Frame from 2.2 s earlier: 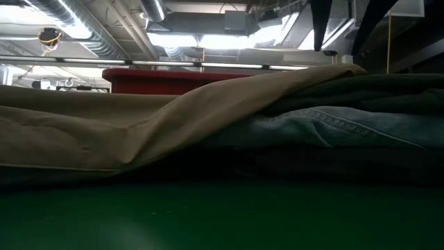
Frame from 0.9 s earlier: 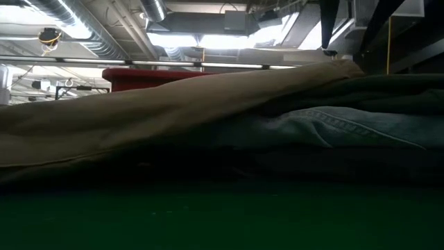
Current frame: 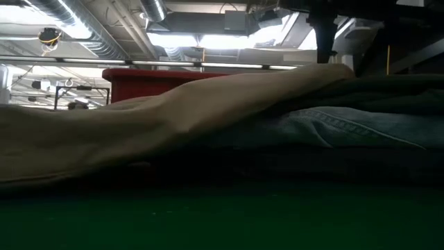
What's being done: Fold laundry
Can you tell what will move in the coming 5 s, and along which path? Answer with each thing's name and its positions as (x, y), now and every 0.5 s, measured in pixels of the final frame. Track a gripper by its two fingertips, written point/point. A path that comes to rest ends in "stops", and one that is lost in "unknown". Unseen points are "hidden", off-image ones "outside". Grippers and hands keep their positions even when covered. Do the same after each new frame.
khaki trousers: (132, 127) (134, 124) (139, 118) (140, 107) (126, 102) (108, 100) (93, 99) (91, 100) (89, 100) stops
right gripper: (322, 72)/(352, 75) (324, 53)/(340, 56) (316, 25)/(323, 28) outside outside outside outside outside outside outside outside

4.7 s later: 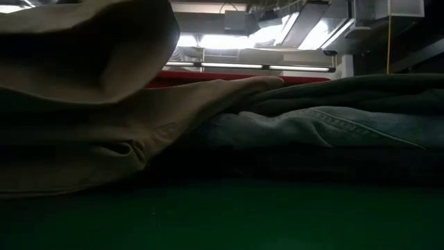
khaki trousers: (87, 101) (87, 101) (87, 101) (87, 101) (87, 103) (82, 115) (85, 119) (85, 118) (85, 116) (85, 117) (85, 120)
right gripper: outside outside outside (142, 38)/(160, 42) (125, 29)/(135, 33) (75, 14)/(85, 17) outside outside outside (202, 96)/(212, 99) (201, 95)/(211, 98)

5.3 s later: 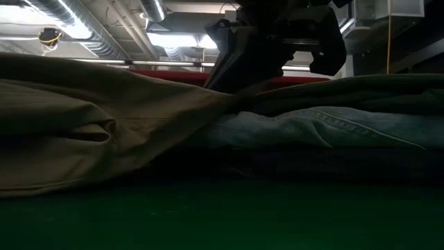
khaki trousers: (85, 121) (85, 122) (85, 122) (93, 131) (103, 143) (104, 144) (104, 143) (104, 142) (106, 144) (110, 145) (111, 144)
left gripper: outside outside outside (34, 74)/(41, 72) (35, 107)/(42, 104) (34, 128)/(43, 126) outside outside outside outside outside
right gripper: (200, 94)/(210, 97) (209, 94)/(218, 97) outside (113, 106)/(121, 109) (149, 171)/(159, 174) (160, 181)/(170, 183) (127, 105)/(135, 109) (96, 83)/(103, 89) (106, 130)/(115, 135) outside outside

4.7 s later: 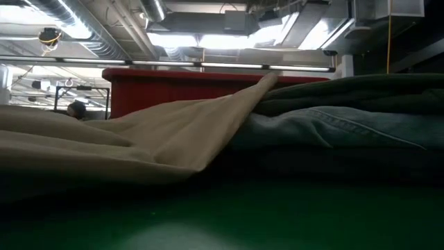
khaki trousers: (111, 144) (111, 144) (111, 144) (111, 144) (111, 144) (111, 144) (113, 143) (119, 140) stops
left gripper: outside (93, 72)/(100, 69) (115, 82)/(124, 79) (117, 86)/(126, 82) (113, 87)/(120, 83) (111, 87)/(117, 84) (114, 81)/(121, 78) (139, 77)/(145, 73) (173, 87)/(182, 81) (170, 94)/(185, 87) (168, 99)/(178, 94)
right gripper: outside (199, 4)/(205, 8) (223, 38)/(229, 41) (256, 51)/(261, 54) (264, 74)/(271, 75) (271, 87)/(278, 87) (262, 82)/(269, 84) (259, 70)/(266, 74) (262, 65)/(268, 69) stops

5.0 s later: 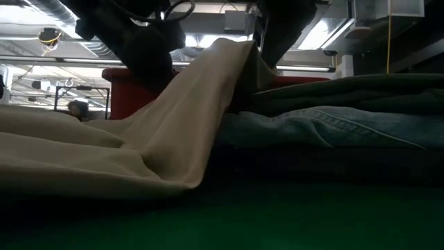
khaki trousers: (121, 139) (116, 133) (111, 127) (90, 118) (75, 117) (62, 117) (61, 119) (64, 128) (68, 140) stops
right gripper: (262, 65)/(268, 69) outside outside outside outside outside outside outside outside outside (28, 24)/(37, 37)

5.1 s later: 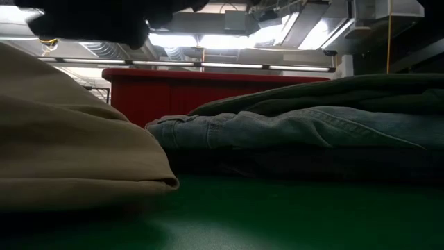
khaki trousers: (68, 140) (61, 129) (98, 122) (101, 127) (101, 128) (101, 129) (101, 130) (101, 132) (85, 132) (65, 132) (54, 134)
right gripper: (28, 24)/(37, 37) (117, 111)/(126, 117) (155, 71)/(173, 75) (171, 63)/(189, 64) (173, 53)/(198, 55) (173, 53)/(198, 55) (173, 54)/(198, 55) (173, 54)/(198, 56) (152, 41)/(169, 44) (124, 24)/(133, 31) (114, 88)/(124, 98)

